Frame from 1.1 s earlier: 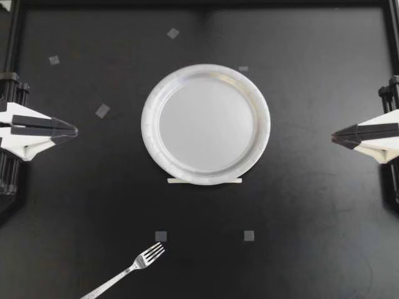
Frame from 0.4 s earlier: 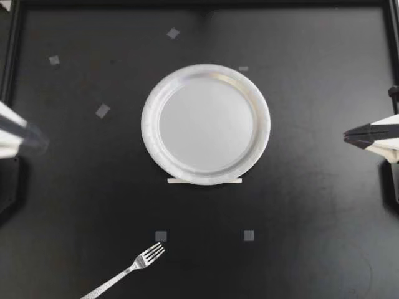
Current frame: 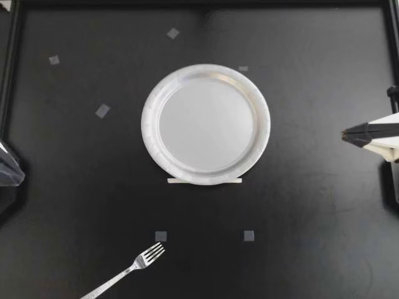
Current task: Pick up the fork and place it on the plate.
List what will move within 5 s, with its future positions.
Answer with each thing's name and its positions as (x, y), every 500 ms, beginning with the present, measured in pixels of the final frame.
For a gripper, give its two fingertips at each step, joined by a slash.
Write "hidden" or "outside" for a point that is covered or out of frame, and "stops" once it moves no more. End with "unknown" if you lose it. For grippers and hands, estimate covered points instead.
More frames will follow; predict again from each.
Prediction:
silver fork: (122, 274) (122, 274) (122, 274) (122, 274) (122, 274) (122, 274) (122, 274) (121, 273) (151, 227) (202, 158) (236, 163)
robot's left gripper: (21, 165)/(1, 192) (23, 169)/(2, 207) (41, 173)/(49, 202) (82, 227)/(90, 261) (108, 238)/(120, 270) (120, 250)/(133, 281) (119, 252)/(132, 283) (122, 261)/(126, 271) (149, 231)/(151, 236) (208, 152)/(210, 160) (232, 158)/(234, 167)
robot's right gripper: (354, 130)/(354, 130) (354, 128)/(354, 128) (349, 125)/(349, 125) (349, 122)/(349, 122) (346, 125)/(346, 125) (347, 127)/(347, 127) (346, 128)/(346, 128) (347, 127)/(347, 127) (347, 127)/(347, 127) (332, 145)/(329, 98) (265, 184)/(256, 137)

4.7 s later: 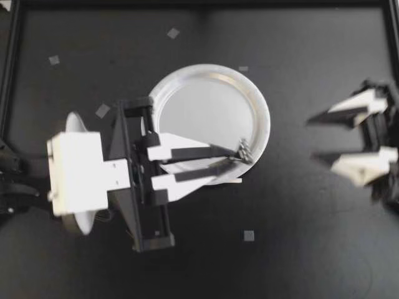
silver fork: (228, 161) (241, 164) (241, 166) (239, 167) (237, 166) (270, 129) (293, 119) (298, 143) (294, 156) (287, 163) (279, 164)
robot's left gripper: (224, 154)/(226, 163) (232, 158)/(234, 168) (231, 160)/(233, 169) (228, 151)/(233, 174) (226, 133)/(238, 194) (149, 120)/(159, 173) (131, 118)/(141, 167) (127, 118)/(136, 166) (125, 119)/(134, 167) (124, 121)/(133, 168) (122, 122)/(131, 168)
robot's right gripper: (319, 167)/(309, 119) (241, 200)/(229, 154) (235, 195)/(228, 171) (232, 189)/(229, 178) (232, 183)/(229, 173) (282, 138)/(281, 127) (326, 153)/(329, 146) (335, 173)/(338, 167) (329, 178)/(332, 172) (324, 182)/(327, 176) (314, 186)/(319, 178)

